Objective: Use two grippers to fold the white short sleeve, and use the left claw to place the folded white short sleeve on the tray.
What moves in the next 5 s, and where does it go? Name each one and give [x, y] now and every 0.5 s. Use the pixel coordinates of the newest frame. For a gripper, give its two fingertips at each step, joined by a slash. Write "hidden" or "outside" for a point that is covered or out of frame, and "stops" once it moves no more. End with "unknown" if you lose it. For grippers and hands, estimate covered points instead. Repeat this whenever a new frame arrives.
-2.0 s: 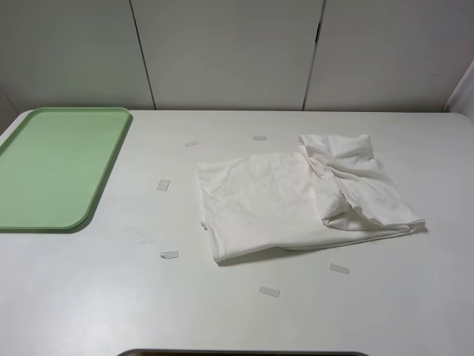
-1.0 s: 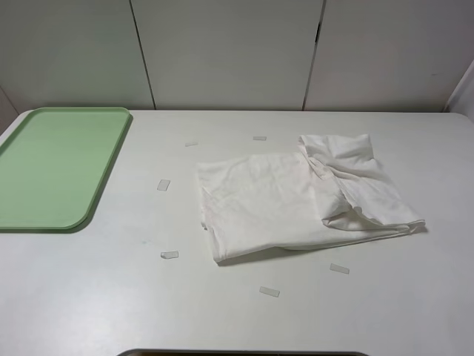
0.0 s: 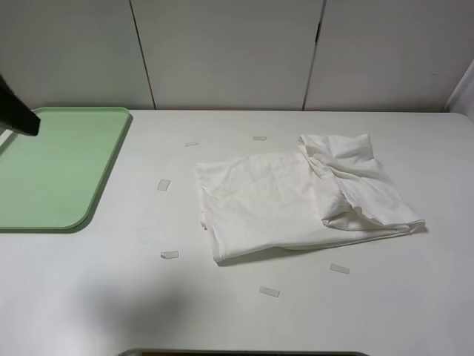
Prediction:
white short-sleeve shirt: [302, 199] [302, 199] [302, 199] [302, 199] [302, 199] [305, 199] [308, 199] [278, 206] [242, 214] [207, 223] [189, 224]
black robot gripper: [37, 135]/[0, 145] [134, 172]/[86, 181] [212, 204]/[157, 212] [231, 221]/[179, 226] [244, 216]/[201, 221] [236, 221]/[226, 222] [232, 218]/[225, 219] [200, 209]/[193, 210] [163, 199]/[156, 199] [127, 188]/[120, 189] [129, 183]/[122, 183]

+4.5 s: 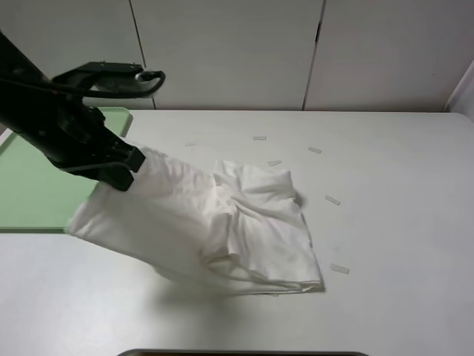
white short-sleeve shirt: [207, 222] [190, 224] [172, 225] [179, 231] [183, 234] [188, 238] stops
black robot gripper: [127, 188]/[120, 189] [129, 183]/[122, 183] [131, 178]/[124, 178] [171, 197]/[162, 198] [200, 212]/[188, 213] [230, 227]/[213, 229] [234, 237]/[213, 238] [230, 247]/[209, 246] [238, 262]/[218, 261] [255, 293]/[234, 290] [265, 307]/[245, 305]

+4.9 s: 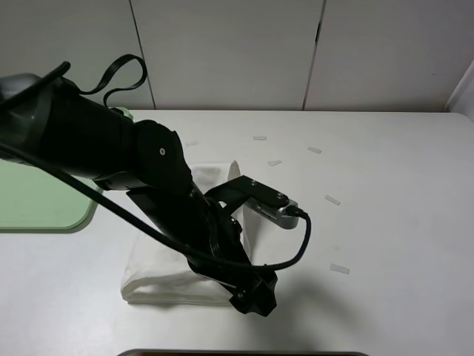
black robot gripper: [267, 316]/[247, 313] [259, 280]/[240, 278] [250, 244]/[233, 243] [243, 212]/[224, 209] [244, 195]/[204, 180] [219, 194]/[166, 176] [183, 218]/[128, 209] [186, 236]/[132, 232] [190, 241]/[149, 238] [188, 239]/[166, 237] [181, 240]/[169, 237]

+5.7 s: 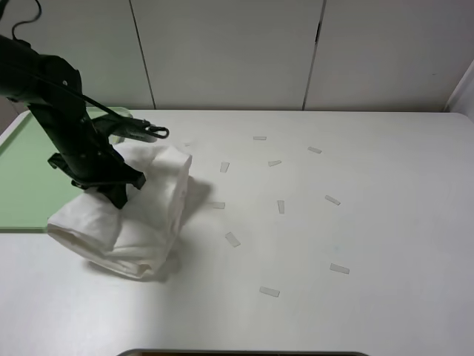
white short-sleeve shirt: [123, 209] [76, 181] [41, 158] [42, 153] [40, 154] [37, 159] stops
black robot gripper: [121, 208]/[114, 207] [72, 182]/[64, 181] [35, 161]/[25, 160] [37, 154]/[17, 154] [38, 146]/[9, 146] [39, 136]/[0, 137] outside outside outside outside outside

